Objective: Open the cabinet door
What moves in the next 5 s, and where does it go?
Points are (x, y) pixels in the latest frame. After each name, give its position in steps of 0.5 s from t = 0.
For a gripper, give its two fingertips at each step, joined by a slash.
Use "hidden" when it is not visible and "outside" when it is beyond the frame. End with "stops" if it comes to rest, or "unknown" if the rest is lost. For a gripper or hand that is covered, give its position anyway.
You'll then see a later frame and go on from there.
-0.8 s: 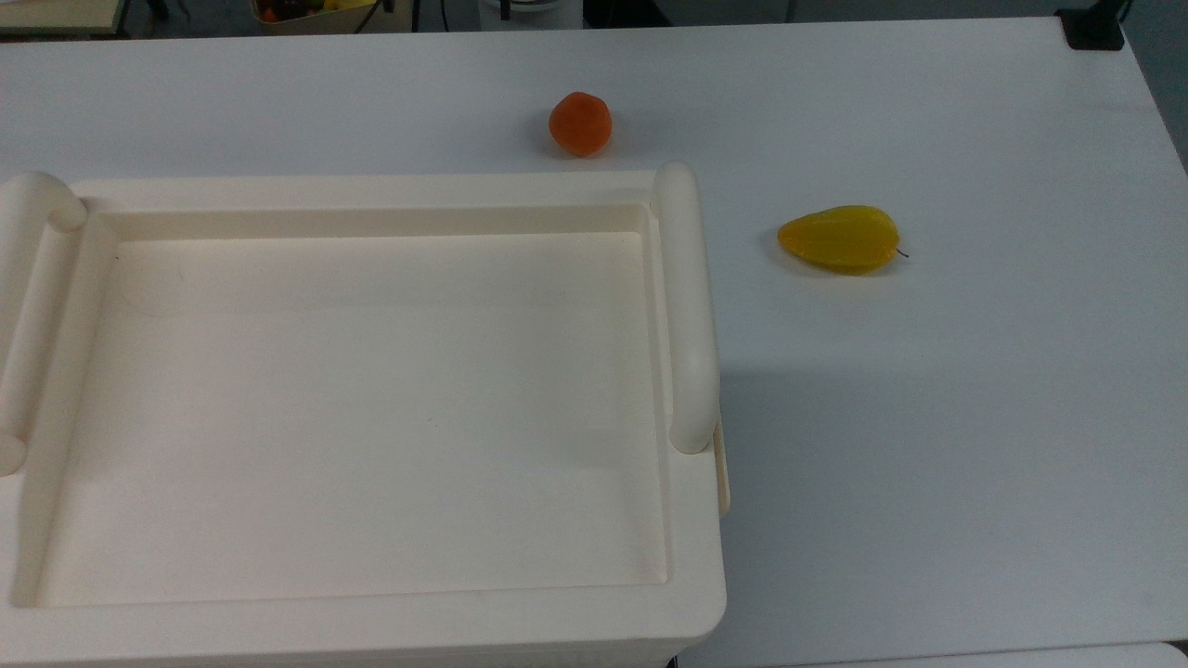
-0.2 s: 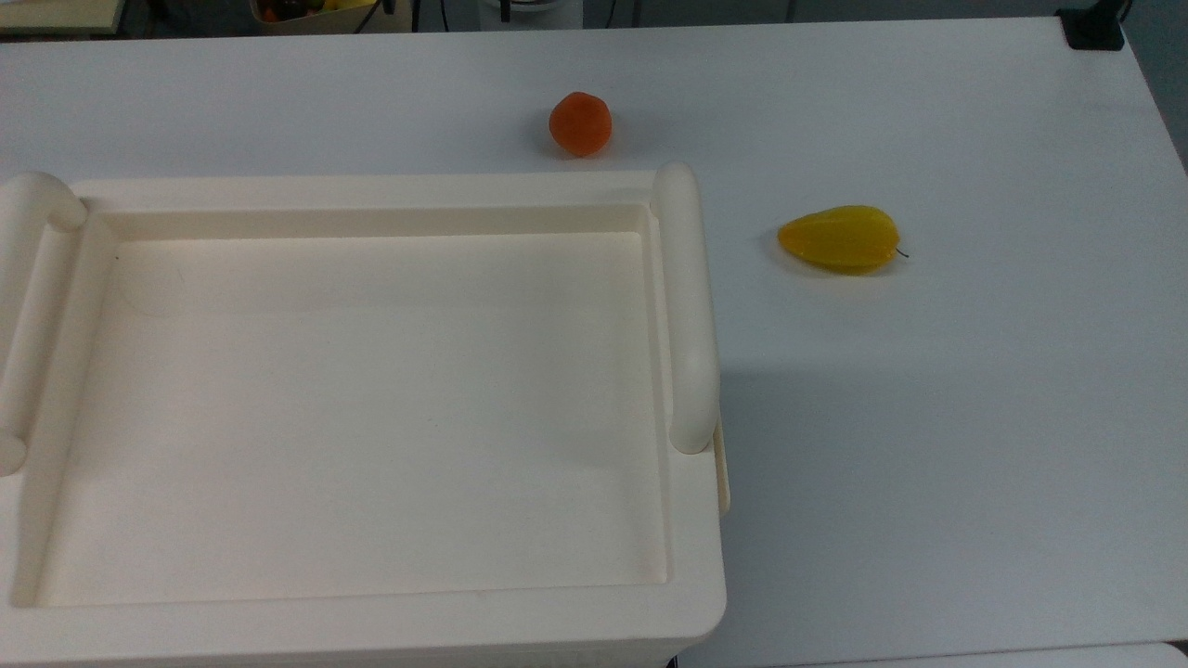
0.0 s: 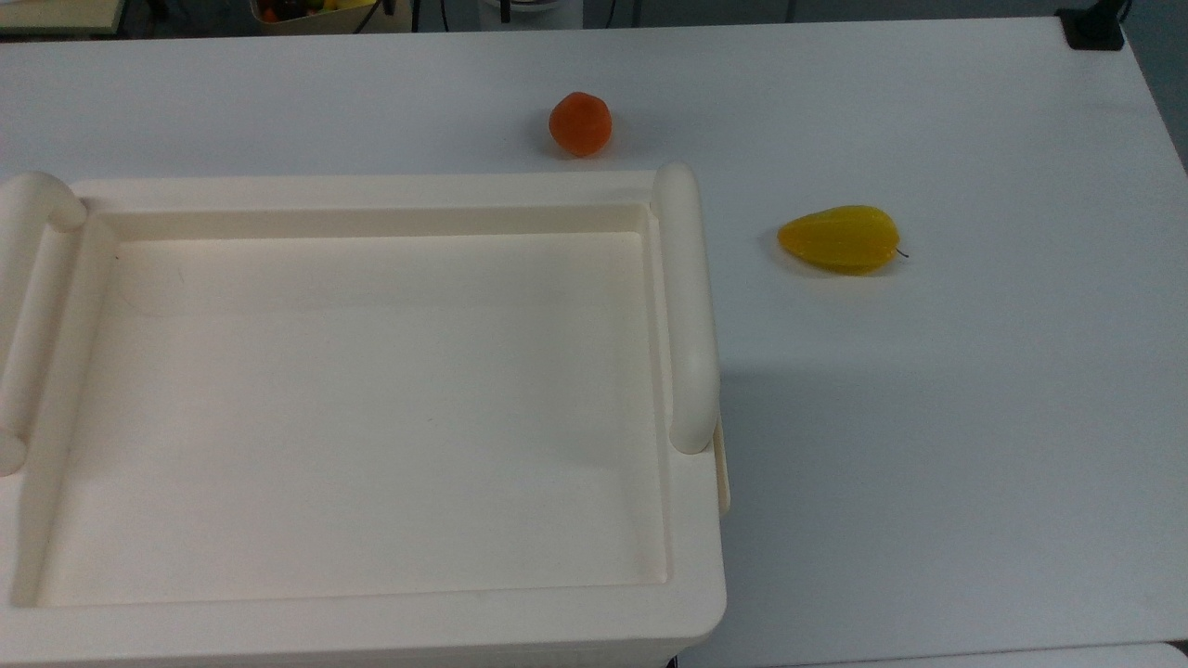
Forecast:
gripper: (401, 10)/(505, 16) (410, 21)/(514, 26) (435, 68)/(545, 68) (460, 126)/(578, 123) (523, 216)/(628, 210) (538, 244)/(618, 240) (561, 248)/(595, 246) (574, 243)/(593, 243) (566, 195)/(585, 194) (514, 140)/(588, 139) (486, 43)/(590, 43)

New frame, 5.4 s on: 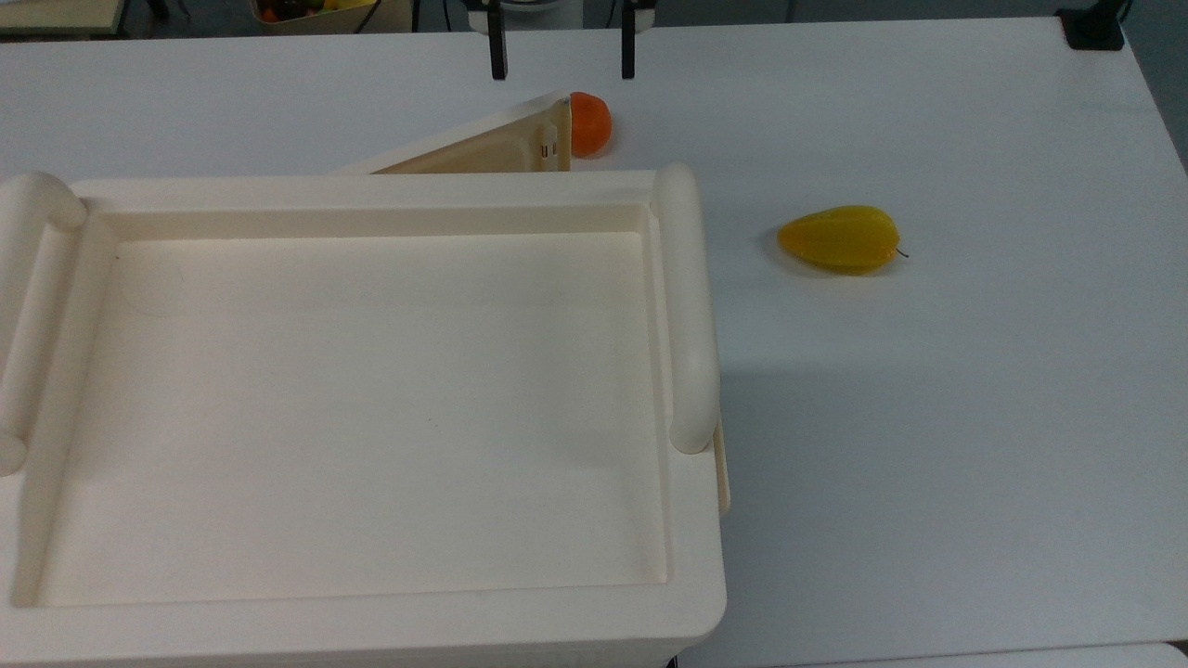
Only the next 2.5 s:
cream cabinet door: (414, 184) (400, 173) (339, 147) (274, 124) (226, 116) (206, 115)
gripper: (505, 76)/(619, 75) (521, 138)/(628, 139) (484, 50)/(584, 56) (452, 26)/(559, 36) (435, 39)/(536, 51) unknown

